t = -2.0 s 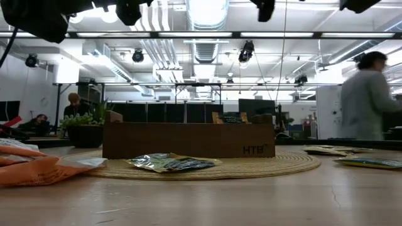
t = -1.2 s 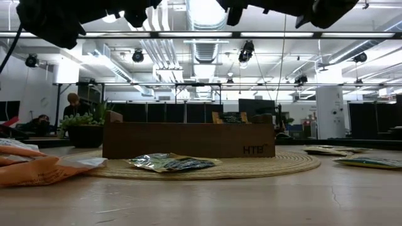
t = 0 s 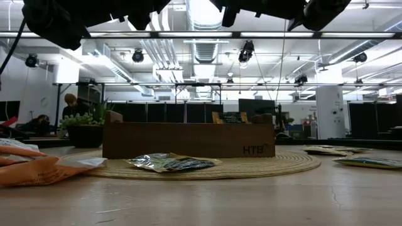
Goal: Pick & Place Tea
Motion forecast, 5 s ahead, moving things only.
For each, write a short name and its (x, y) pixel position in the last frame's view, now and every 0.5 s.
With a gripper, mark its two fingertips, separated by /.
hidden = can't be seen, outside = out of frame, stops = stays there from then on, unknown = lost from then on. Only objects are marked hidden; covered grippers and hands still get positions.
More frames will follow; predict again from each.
orange peach tea packet: hidden (200, 1) (210, 29) (224, 65) (237, 101) (235, 120) (233, 119) (231, 122) (229, 133) stops
robot's left gripper: outside outside outside outside outside outside outside outside outside outside (140, 3)/outside
robot's right gripper: outside outside (235, 30)/(235, 30) (246, 59)/(246, 59) (242, 98)/(242, 98) (239, 116)/(239, 116) (240, 115)/(239, 115) (237, 114)/(234, 114) (239, 107)/(234, 108) (239, 86)/(235, 88) (243, 87)/(239, 87)

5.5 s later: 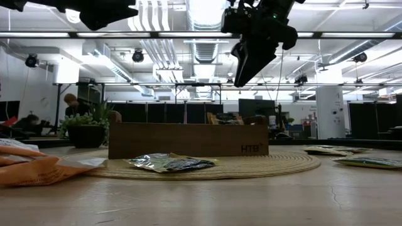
robot's left gripper: (130, 11)/(128, 2) (127, 36)/(128, 31) (123, 24)/(119, 15) (111, 31)/(108, 22) (99, 42)/(94, 32) (99, 65)/(96, 56) stops
robot's right gripper: (240, 86)/(237, 86) (237, 85)/(234, 85) (235, 82)/(233, 82) (234, 80)/(232, 80) (236, 64)/(235, 65) (258, 72)/(258, 72) (258, 104)/(258, 103) (253, 132)/(249, 127) (243, 145)/(236, 140) (240, 155)/(234, 151) (236, 151)/(236, 151)

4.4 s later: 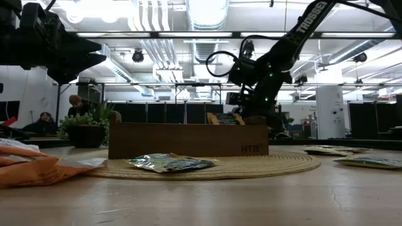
yellow tea packet: hidden hidden hidden (234, 122) (238, 100) (240, 84) (232, 76) (228, 88) (230, 104) (229, 115) (227, 123)
robot's right gripper: (240, 152)/(234, 148) (237, 153)/(236, 152) (237, 142)/(237, 142) (236, 113)/(236, 113) (239, 78)/(239, 78) (242, 59)/(242, 59) (234, 48)/(234, 48) (226, 61)/(226, 61) (224, 82)/(224, 82) (230, 97)/(230, 97) (220, 97)/(220, 97)

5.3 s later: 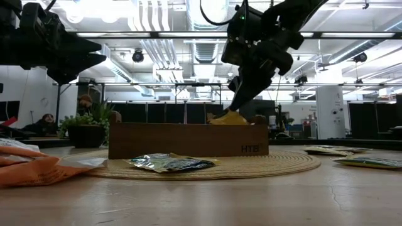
yellow tea packet: (230, 131) (232, 116) (232, 114) (233, 112) (233, 114) (230, 131) (229, 136) stops
robot's right gripper: (232, 110)/(232, 110) (246, 104)/(246, 104) (239, 103)/(239, 103) (248, 99)/(248, 99) (245, 98)/(245, 98) (247, 96)/(244, 99) (241, 95)/(237, 97) (227, 91)/(225, 90) (215, 81)/(214, 80) (212, 77)/(212, 76) (205, 100)/(206, 100)

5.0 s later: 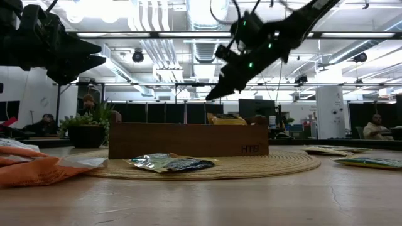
robot's right gripper: (205, 100)/(206, 100) (202, 100)/(205, 103) (189, 119)/(193, 124) (189, 126)/(195, 133) (184, 126)/(189, 132) (185, 121)/(188, 128) (190, 115)/(192, 124) (194, 115)/(198, 121) (193, 87)/(191, 101) (204, 113)/(205, 123) (201, 113)/(201, 125)

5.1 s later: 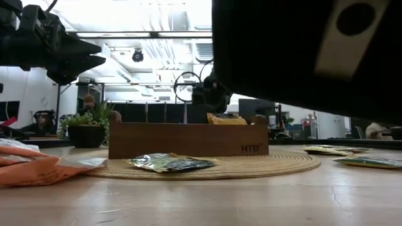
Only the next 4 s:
robot's right gripper: (202, 116)/(202, 128) (204, 118)/(203, 127) (202, 95)/(196, 103) (202, 115)/(189, 114) (180, 124)/(179, 122) (182, 135)/(188, 135) (182, 143)/(185, 143) (187, 146)/(188, 145) (187, 146)/(187, 146)

